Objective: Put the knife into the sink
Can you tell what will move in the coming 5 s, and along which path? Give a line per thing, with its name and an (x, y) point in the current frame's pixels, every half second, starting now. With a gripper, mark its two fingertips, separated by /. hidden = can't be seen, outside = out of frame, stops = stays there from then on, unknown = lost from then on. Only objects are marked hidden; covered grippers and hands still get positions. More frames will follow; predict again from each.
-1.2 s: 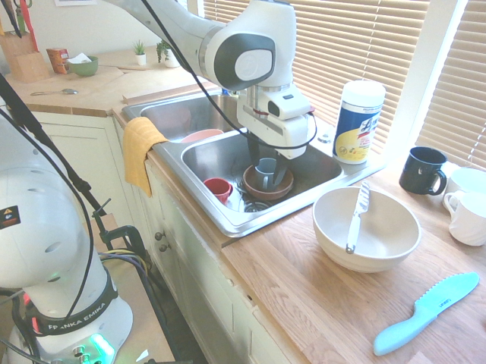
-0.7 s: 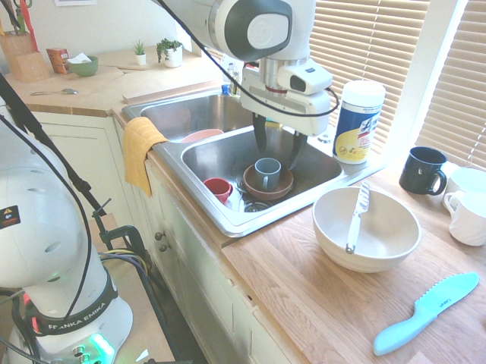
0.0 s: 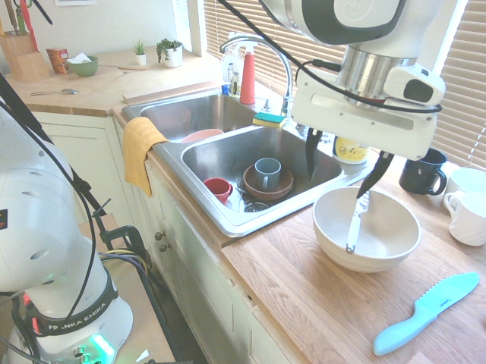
white-handled knife: (358, 217) (358, 217) (356, 216) (354, 215) (353, 215) (360, 193) (363, 126) (325, 106) (298, 140) (274, 175) hidden
robot gripper: (311, 180)/(357, 199) (320, 217)/(367, 240) (327, 226)/(359, 243) (334, 234)/(350, 243) (336, 237)/(345, 243) (346, 209)/(354, 214) (350, 137)/(357, 142) (306, 116)/(311, 119) (278, 150)/(282, 154) (253, 187)/(256, 191) (251, 212)/(254, 216)

